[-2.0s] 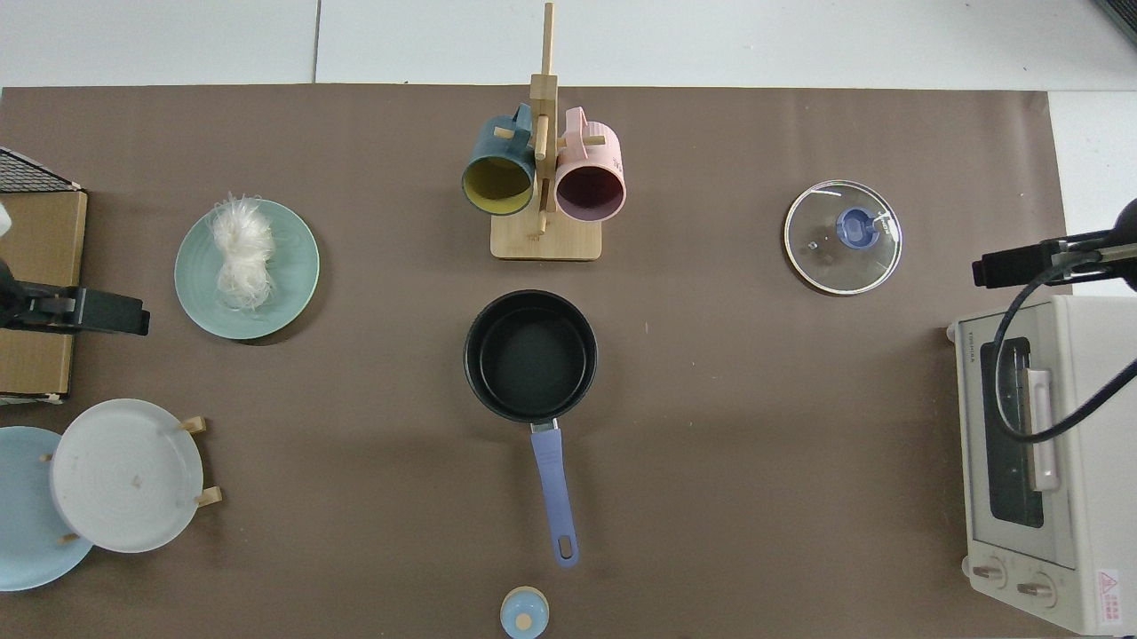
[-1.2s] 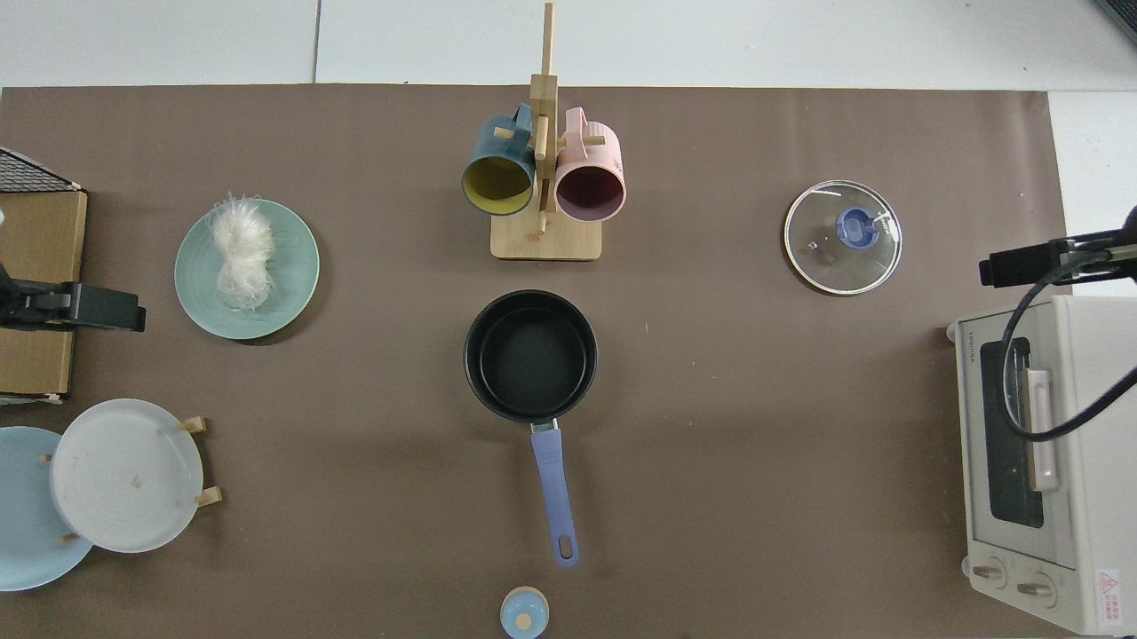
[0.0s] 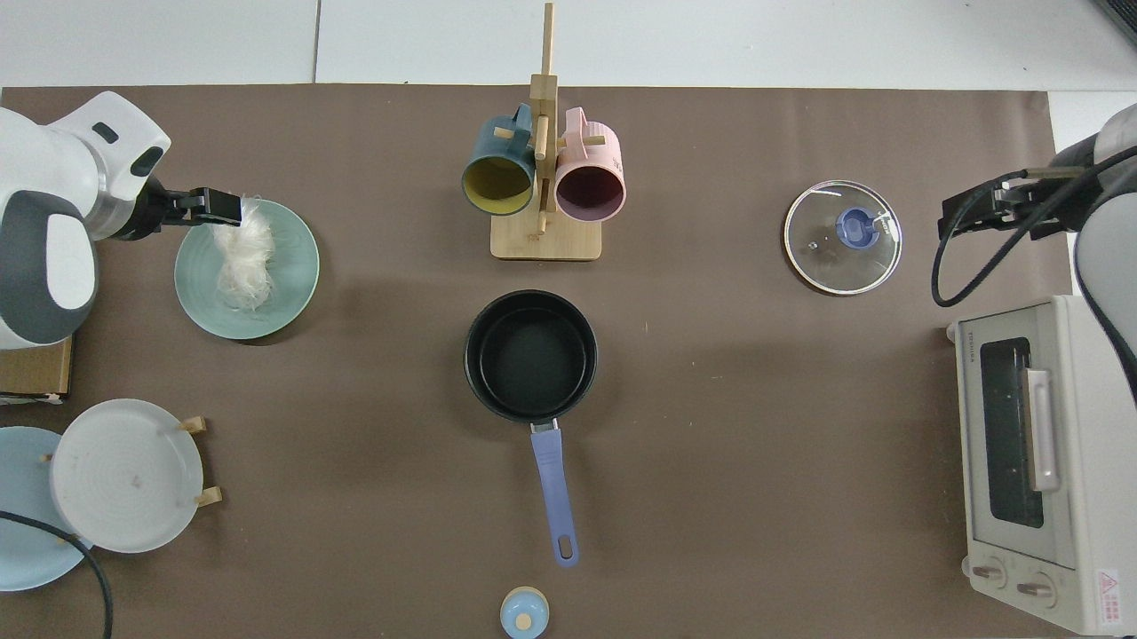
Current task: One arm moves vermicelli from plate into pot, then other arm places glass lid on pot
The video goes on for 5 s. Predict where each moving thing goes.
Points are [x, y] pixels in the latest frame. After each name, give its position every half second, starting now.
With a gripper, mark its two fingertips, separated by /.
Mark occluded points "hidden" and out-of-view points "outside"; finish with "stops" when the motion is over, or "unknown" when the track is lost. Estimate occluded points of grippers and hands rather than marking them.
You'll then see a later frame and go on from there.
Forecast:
white vermicelli bundle: [243, 256] [243, 256] [243, 256] [242, 254] [264, 257] [441, 317] [524, 364] [534, 372] [536, 364] [534, 356] [533, 355]
glass lid with blue knob: [842, 236] [842, 236] [842, 236] [842, 236] [842, 236] [842, 236] [844, 229] [848, 224] [885, 251] [844, 288] [702, 337]
robot's left gripper: [250, 221]/[180, 227] [274, 231]/[210, 237] [275, 243]/[235, 250] [262, 226]/[232, 235] [398, 273]/[364, 284] [525, 320]/[494, 328] [550, 344]/[521, 351] [552, 345]/[527, 349] [559, 336]/[500, 347] [437, 276]/[359, 295] [241, 288]/[151, 300]
robot's right gripper: [1018, 222]/[935, 221] [964, 204]/[890, 201] [912, 213]/[847, 211] [891, 231]/[830, 229] [882, 234]/[821, 232] [878, 233]/[822, 232] [861, 229]/[833, 228] [888, 225]/[857, 224] [916, 249]/[883, 249] [848, 294]/[813, 295] [720, 339]/[684, 336]

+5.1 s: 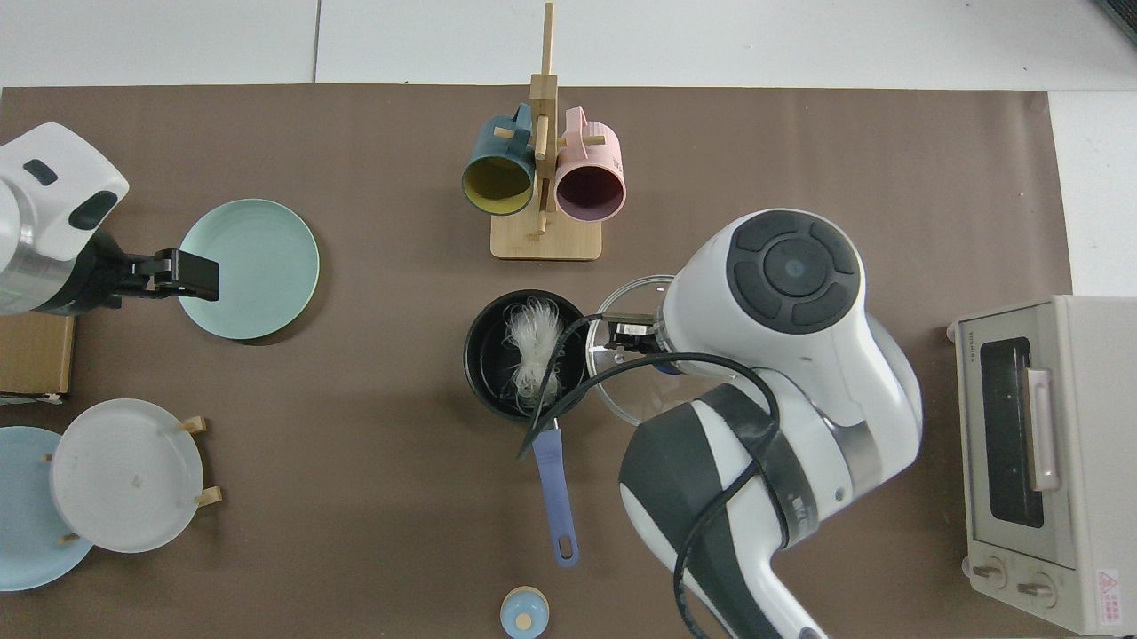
glass lid with blue knob: [663, 350] [575, 388] [541, 371] [524, 362] stops
robot's right gripper: [690, 351]/[653, 346] [589, 391]/[554, 380] [556, 366]/[524, 353] [542, 357]/[513, 343] [549, 359]/[520, 346] [550, 360]/[521, 346] [548, 360]/[520, 346] [548, 360]/[520, 346] [563, 364]/[515, 338] [595, 346]/[526, 315] [709, 297]/[624, 274]

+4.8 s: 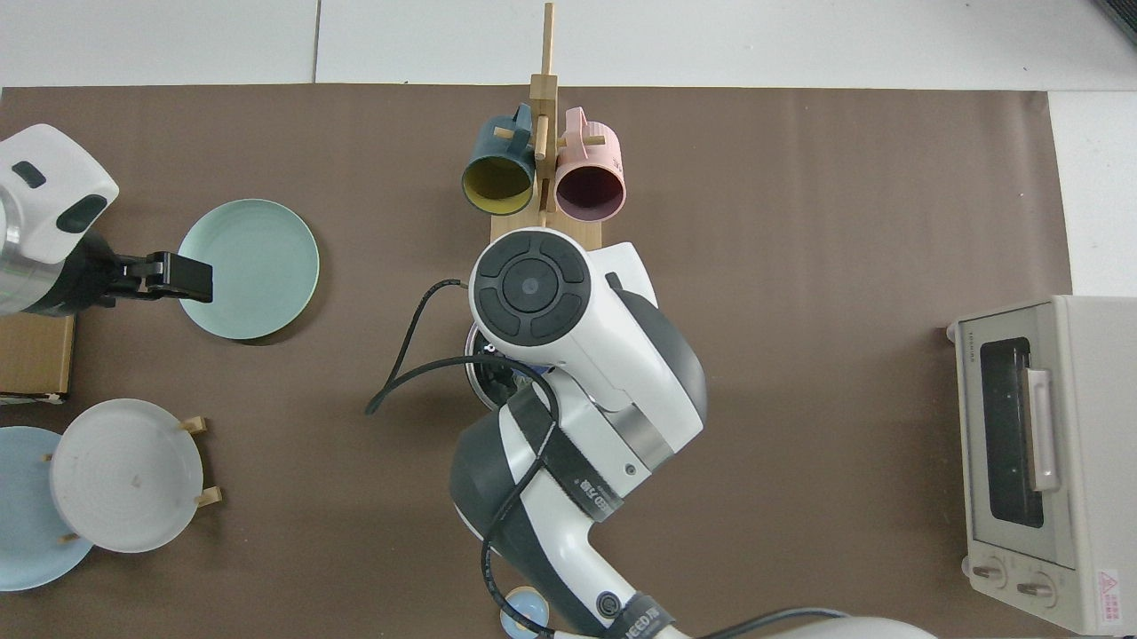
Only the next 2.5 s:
robot's right gripper: [634, 319]/[556, 288] [809, 266]/[720, 260] [1001, 240]/[910, 249] [1090, 307]/[990, 314] [1097, 351]/[997, 358] [1101, 358]/[999, 364]

